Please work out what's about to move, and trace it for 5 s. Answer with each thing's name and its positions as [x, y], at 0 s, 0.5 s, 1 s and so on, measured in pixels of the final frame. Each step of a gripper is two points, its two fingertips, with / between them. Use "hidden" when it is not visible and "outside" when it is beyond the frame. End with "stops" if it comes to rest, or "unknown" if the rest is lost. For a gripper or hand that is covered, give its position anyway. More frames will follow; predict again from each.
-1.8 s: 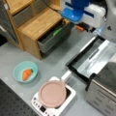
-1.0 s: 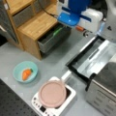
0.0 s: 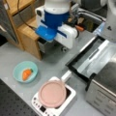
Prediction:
gripper: [49, 41]/[62, 50] [28, 52]/[40, 62] [20, 54]/[33, 64] [16, 54]/[29, 62] [16, 54]/[29, 62] [18, 61]/[30, 68] [19, 63]/[31, 70] [21, 65]/[32, 72] [22, 66]/[33, 73] [22, 68]/[33, 75] [21, 69]/[32, 76]

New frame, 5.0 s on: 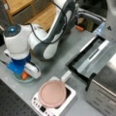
orange toy carrot: [27, 74] [27, 74] [28, 74] [30, 73] [29, 74] [24, 78] [20, 80] [20, 80] [19, 81] [21, 83] [27, 85]
teal bowl: [26, 72] [26, 72] [26, 72] [26, 71] [26, 72] [23, 75] [21, 77] stops
gripper: [21, 69]/[32, 76] [21, 69]/[32, 76] [25, 70]/[34, 77] [29, 72]/[33, 75] [29, 72]/[33, 75] [24, 75]/[29, 78] [20, 77]/[24, 81] [18, 78]/[22, 81] [18, 77]/[22, 81] [21, 78]/[26, 82] [26, 80]/[31, 84]

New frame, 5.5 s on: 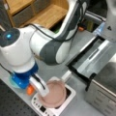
orange toy carrot: [32, 88] [38, 89] [44, 91] [47, 91] [48, 92] [50, 92] [49, 90] [49, 89] stops
pink pan with white handle: [53, 92] [53, 92] [53, 92] [53, 92] [53, 92] [53, 92] [52, 91] stops
gripper: [33, 83]/[38, 88] [41, 85]/[46, 90] [47, 84]/[51, 89] [49, 86]/[54, 91] [51, 87]/[55, 92] [50, 87]/[56, 93] [48, 85]/[58, 95] [47, 84]/[57, 95] [47, 82]/[58, 94] [47, 80]/[57, 92] [44, 75]/[54, 87]

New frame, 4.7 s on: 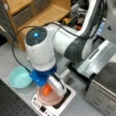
gripper: [46, 78]/[56, 90] [42, 73]/[52, 84] [36, 69]/[48, 80] [33, 67]/[44, 77] [30, 67]/[42, 77] [23, 63]/[35, 71] [19, 62]/[31, 70] [13, 62]/[25, 70] [11, 64]/[22, 71] [8, 65]/[19, 73] [9, 68]/[19, 75]

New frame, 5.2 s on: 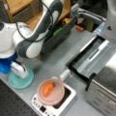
teal bowl: [21, 77] [21, 77] [21, 77] [22, 78] [22, 78] [22, 78] [22, 79] [23, 79] [22, 77] [23, 74] [23, 71]
gripper: [10, 69]/[20, 76] [11, 71]/[21, 78] [11, 71]/[21, 78] [11, 71]/[21, 78] [13, 72]/[20, 76] [16, 74]/[16, 75] [16, 74]/[16, 75] [15, 73]/[15, 73] [14, 72]/[14, 72] [13, 70]/[14, 70] [15, 65]/[16, 65]

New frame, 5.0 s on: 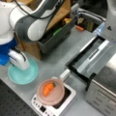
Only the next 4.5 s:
teal bowl: [23, 71] [31, 67] [48, 63] [63, 59] [74, 55] [83, 53] [92, 52] [94, 51] [97, 49] [99, 48]
gripper: [15, 65]/[16, 65] [23, 61]/[24, 62] [39, 57]/[39, 57] [54, 53]/[54, 53] [64, 49]/[65, 49] [73, 47]/[73, 48] [81, 46]/[82, 46] [84, 46]/[85, 46] [84, 44]/[85, 44] [88, 42]/[89, 42]

